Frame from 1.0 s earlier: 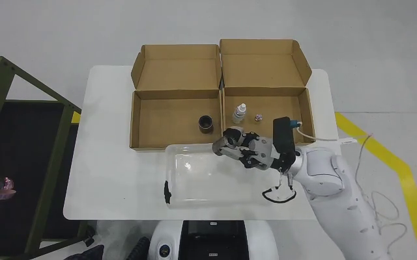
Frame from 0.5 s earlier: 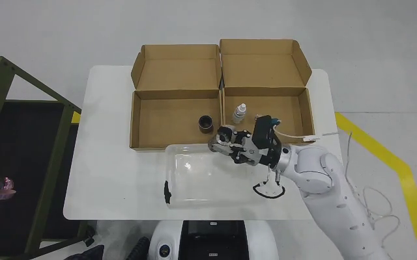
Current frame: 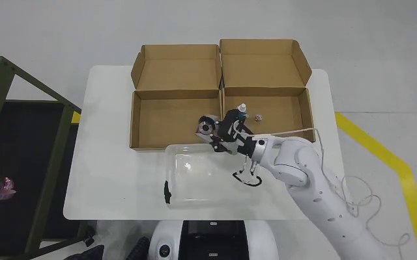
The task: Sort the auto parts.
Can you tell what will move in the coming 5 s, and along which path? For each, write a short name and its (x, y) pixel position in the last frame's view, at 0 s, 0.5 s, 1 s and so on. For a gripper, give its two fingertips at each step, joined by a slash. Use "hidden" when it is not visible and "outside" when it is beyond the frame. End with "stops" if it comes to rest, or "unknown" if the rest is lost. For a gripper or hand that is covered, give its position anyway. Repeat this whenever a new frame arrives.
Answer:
silver cylindrical metal part: (206, 127) (200, 112) hidden hidden hidden hidden hidden (205, 105) stops
robot's right gripper: (196, 133)/(203, 122) (191, 117)/(198, 107) (197, 105)/(204, 96) (198, 102)/(205, 94) (199, 103)/(206, 95) (197, 105)/(207, 95) (192, 103)/(204, 89) (190, 114)/(206, 93) (220, 129)/(248, 99) (257, 135)/(293, 108) (285, 147)/(323, 127)

